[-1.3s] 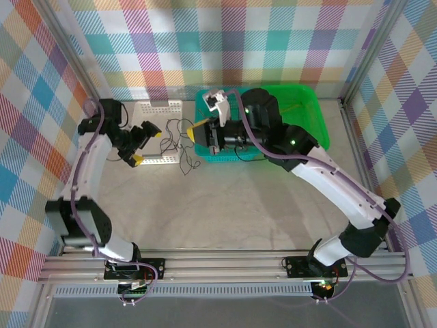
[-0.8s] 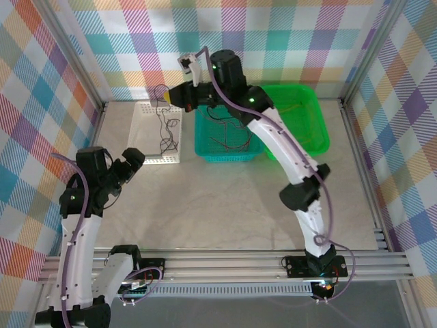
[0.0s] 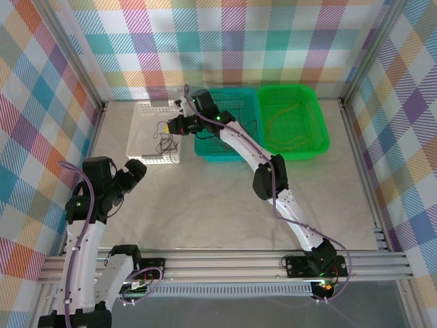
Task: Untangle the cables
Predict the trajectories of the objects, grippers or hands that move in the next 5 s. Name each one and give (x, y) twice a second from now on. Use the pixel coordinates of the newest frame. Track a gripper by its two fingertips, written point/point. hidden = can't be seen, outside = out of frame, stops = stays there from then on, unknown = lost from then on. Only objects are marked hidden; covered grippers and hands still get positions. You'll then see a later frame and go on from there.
robot's left gripper: (123, 188)/(140, 168) (124, 188)/(140, 169) (124, 189)/(141, 169) (127, 189)/(144, 170) (136, 187)/(152, 168) (130, 183)/(149, 166) (124, 180)/(146, 166) (123, 171)/(146, 161) (129, 171)/(151, 164) (135, 164)/(158, 161) (133, 167)/(156, 162)
robot's right gripper: (166, 131)/(166, 131) (170, 128)/(170, 128) (168, 115)/(168, 115) (166, 123)/(177, 125) (173, 94)/(193, 86) (252, 138)/(276, 132) (305, 162)/(329, 170) (298, 159)/(321, 164) (293, 159)/(316, 161) stops

